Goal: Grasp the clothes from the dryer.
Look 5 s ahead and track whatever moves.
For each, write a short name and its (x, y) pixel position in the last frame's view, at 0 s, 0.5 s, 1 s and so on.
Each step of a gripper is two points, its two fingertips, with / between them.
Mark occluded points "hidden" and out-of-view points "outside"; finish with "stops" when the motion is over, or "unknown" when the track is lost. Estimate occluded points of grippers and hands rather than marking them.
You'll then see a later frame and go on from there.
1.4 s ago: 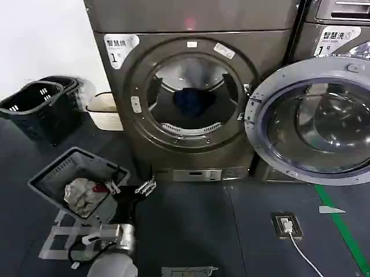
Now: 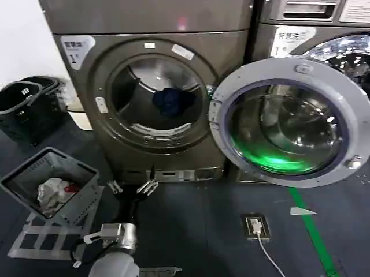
dark blue garment: (173, 102) (169, 102) (167, 106) (166, 112) (166, 118) (164, 126) (161, 135) (159, 153) hidden hidden hidden
black robot gripper: (120, 166)/(153, 164) (119, 165)/(152, 163) (118, 163)/(151, 162) (118, 163)/(151, 162) (117, 163)/(150, 162) (117, 162)/(151, 161) (117, 162)/(151, 161) (117, 162)/(150, 161) (117, 161)/(150, 160) (117, 157)/(149, 156) (121, 141)/(149, 140)

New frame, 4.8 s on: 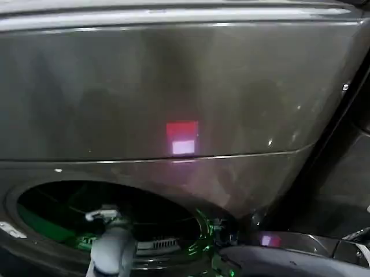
black robot gripper: (117, 154)/(148, 153) (123, 135)/(149, 134) (127, 134)/(150, 135) (132, 142)/(153, 143) (138, 151)/(158, 153) (144, 158)/(162, 160) (148, 162)/(164, 164) (156, 163)/(159, 163) (153, 156)/(156, 156) (149, 148)/(152, 149) (146, 141)/(149, 142)

